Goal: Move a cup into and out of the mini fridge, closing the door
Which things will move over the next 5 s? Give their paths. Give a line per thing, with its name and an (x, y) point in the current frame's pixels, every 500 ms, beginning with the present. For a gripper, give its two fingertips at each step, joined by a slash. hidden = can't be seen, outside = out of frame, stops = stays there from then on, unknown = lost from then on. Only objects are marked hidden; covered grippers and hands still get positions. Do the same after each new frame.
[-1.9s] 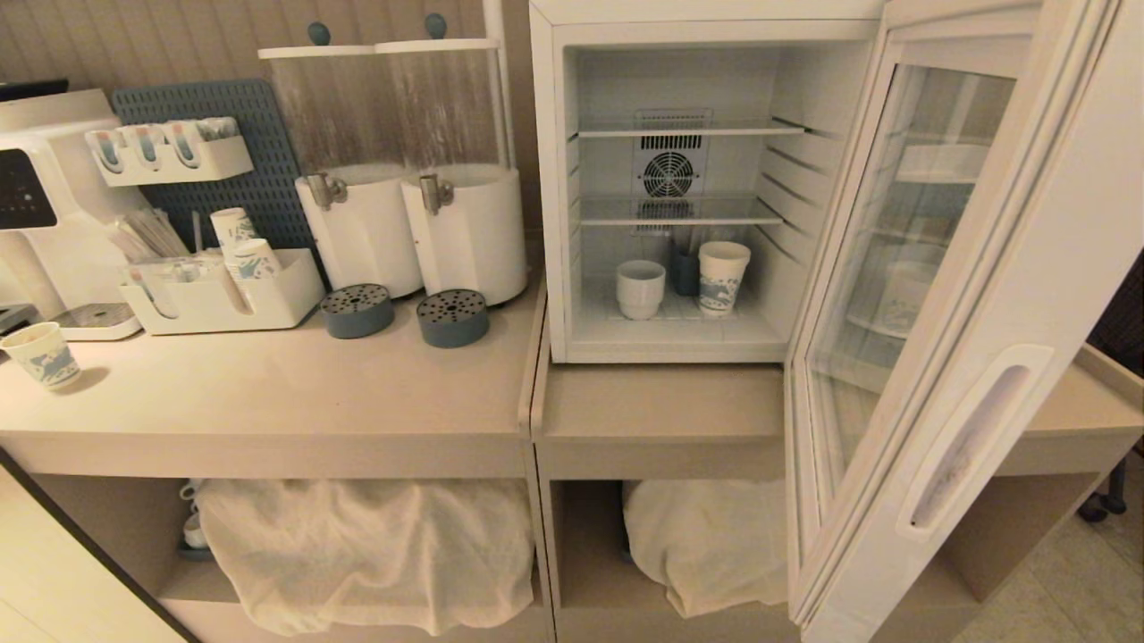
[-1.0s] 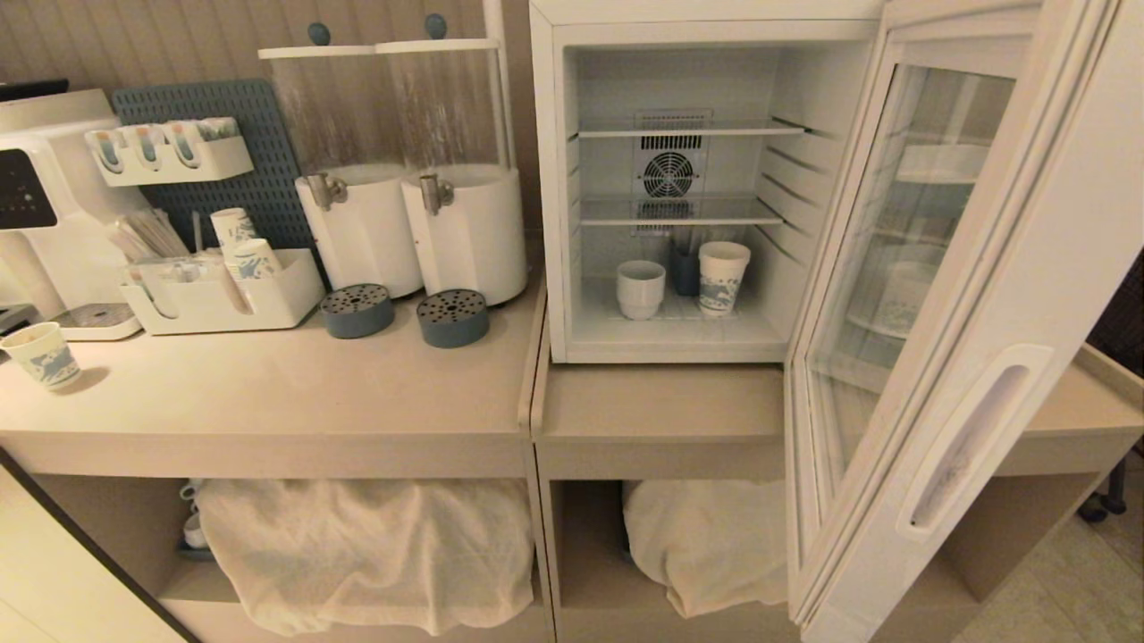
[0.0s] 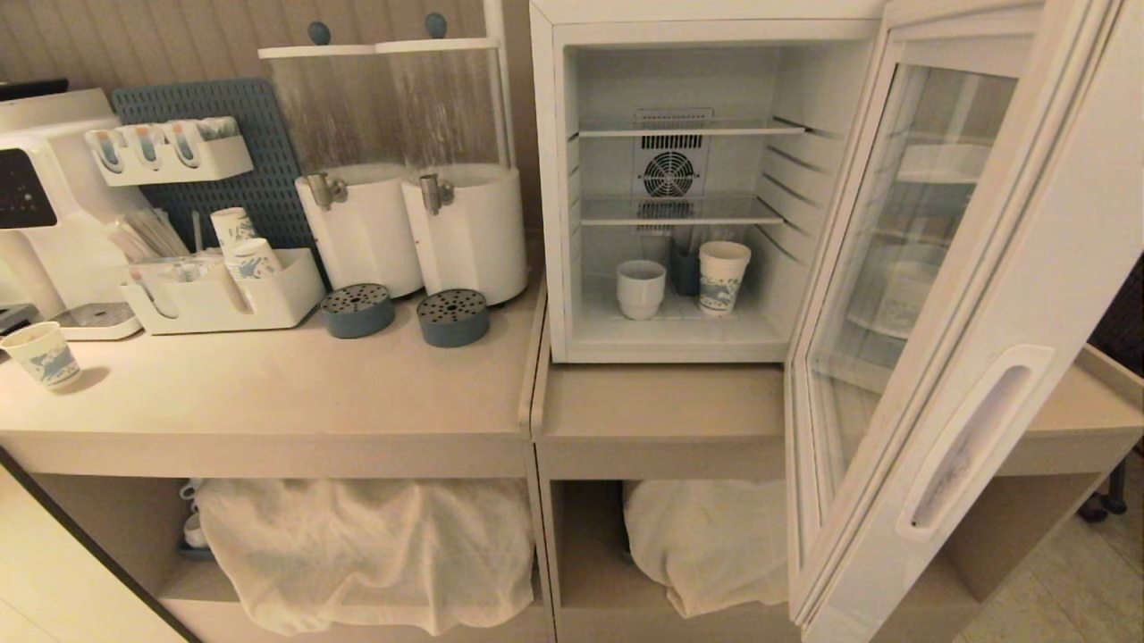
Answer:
white mini fridge door with glass window: (938, 271) (889, 264) (839, 257) (789, 243) (736, 215) (710, 198) stops
robot's right gripper: (1137, 327)/(1138, 328) (1076, 295)/(1075, 295) (923, 282)/(924, 282) (826, 270)/(827, 270) (778, 235)/(780, 235) (762, 234)/(764, 234) (794, 253)/(796, 254) (1023, 234)/(1025, 235) outside outside outside

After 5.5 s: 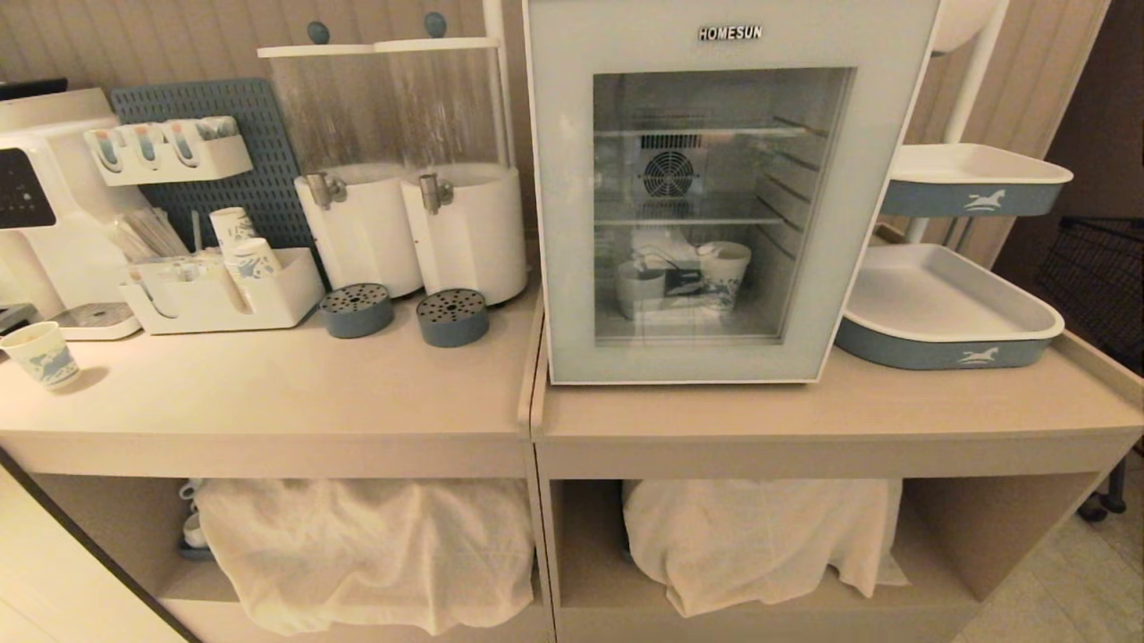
white mini fridge door with glass window: (710, 198) (710, 198) (709, 198) (707, 198) (697, 198) (650, 199) (645, 205) (656, 216) stops

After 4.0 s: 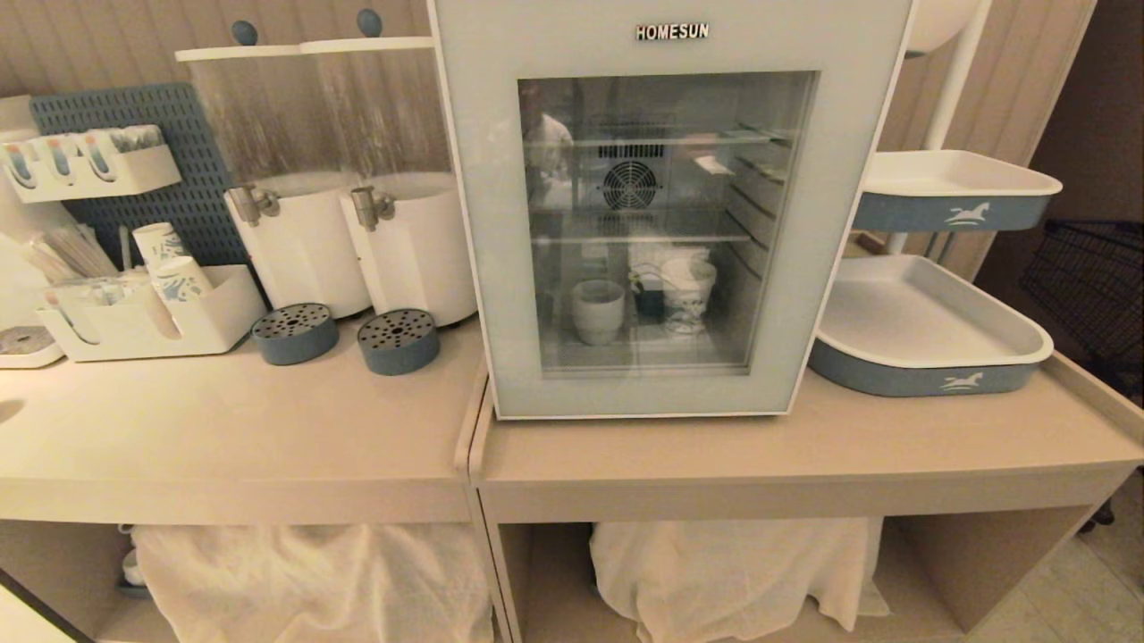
robot's left gripper: outside outside outside outside (23, 240)/(86, 241) (202, 223)/(259, 222) (303, 241)/(323, 250) (352, 252)/(340, 270) (421, 262)/(407, 287) (458, 268)/(453, 300) (480, 274)/(479, 306)

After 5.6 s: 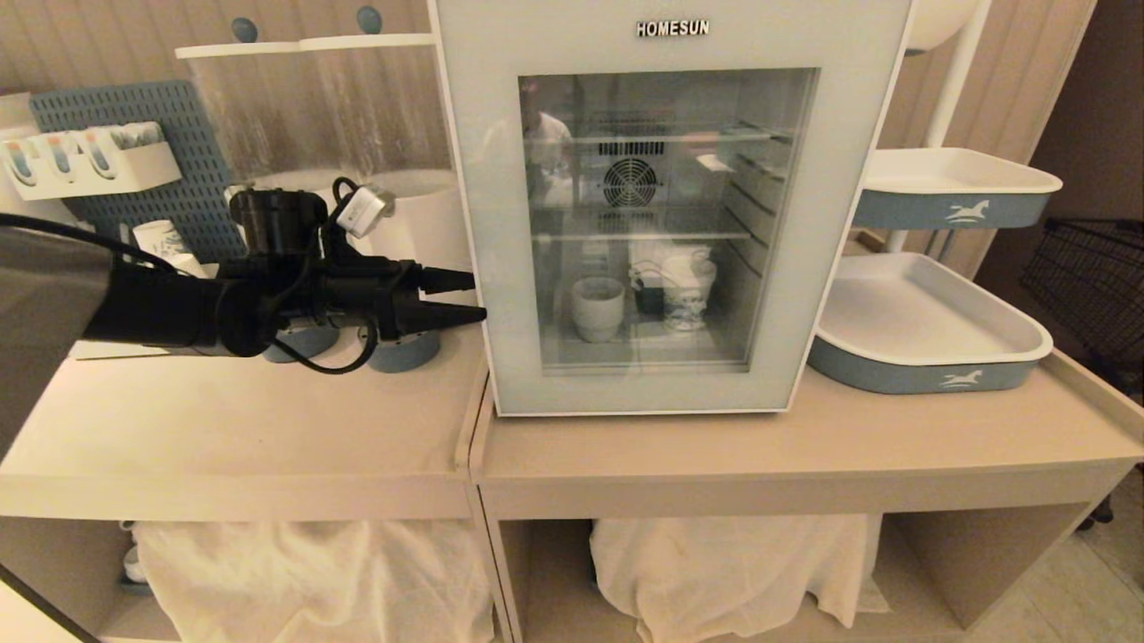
white mini fridge door with glass window: (656, 214) (658, 219) (667, 231) (680, 241) (683, 241) (683, 241) (699, 245) (716, 249) (793, 271) (928, 297) (986, 298)
robot's left gripper: (489, 278)/(488, 310) (480, 278)/(475, 313) (467, 284)/(450, 333) (484, 315)/(435, 437) (477, 340)/(459, 530) (439, 294)/(460, 379) (488, 301)/(522, 365) (528, 329)/(563, 393) (631, 406)/(683, 518) (719, 552)/outside (534, 461)/(617, 610)

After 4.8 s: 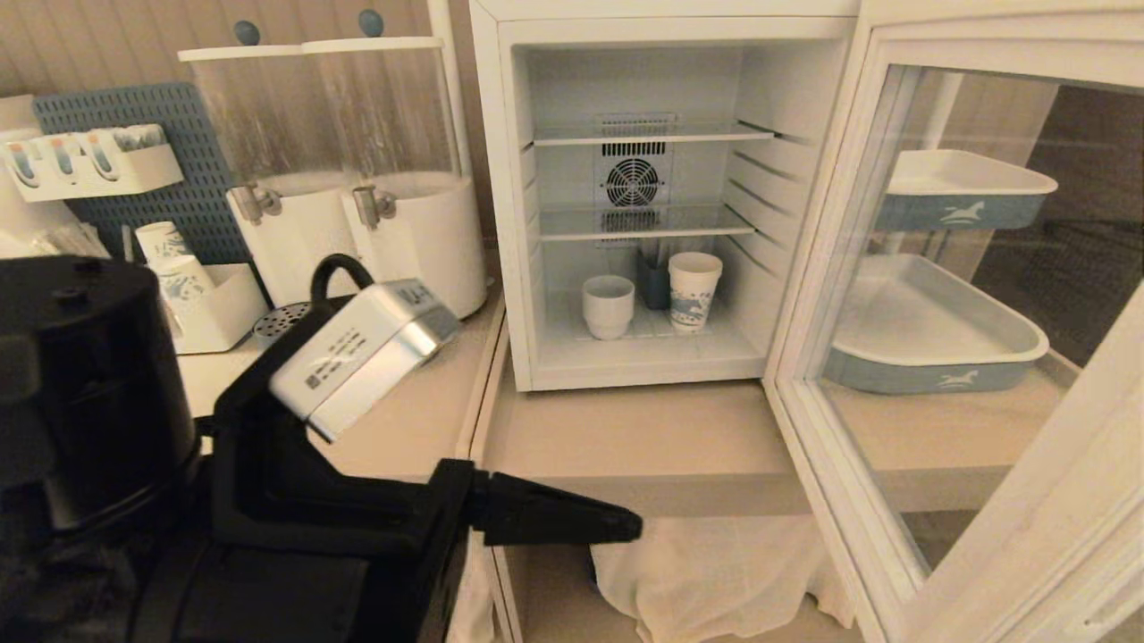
white mini fridge door with glass window: (985, 298) (988, 297) (990, 296) (990, 296) (990, 296) (990, 296) (986, 293) (955, 271) (924, 248) (931, 234) (982, 230)
robot's left gripper: (634, 513)/outside (361, 396)/(424, 444) (51, 442)/(56, 443) outside outside outside outside outside stops

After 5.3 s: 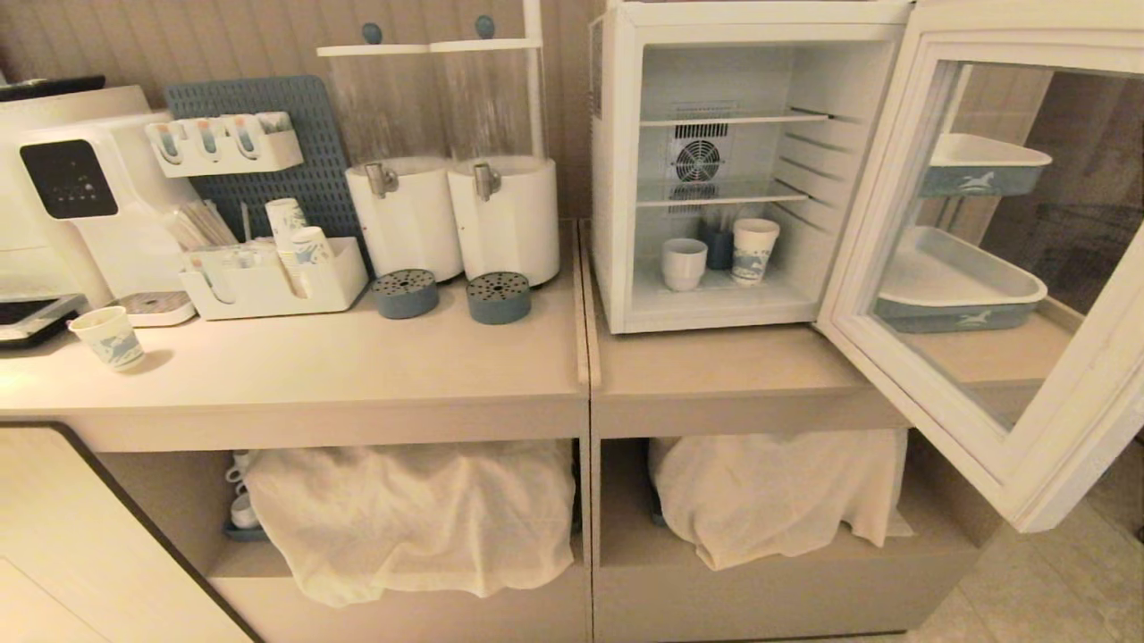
white mini fridge door with glass window: (1015, 227) (1075, 225) (1103, 225) (1110, 267) (1111, 325) (1109, 347) stops
robot's right gripper: outside outside outside outside outside outside outside outside (1032, 414)/(1069, 413) (916, 389)/(965, 384) (858, 367)/(903, 361)

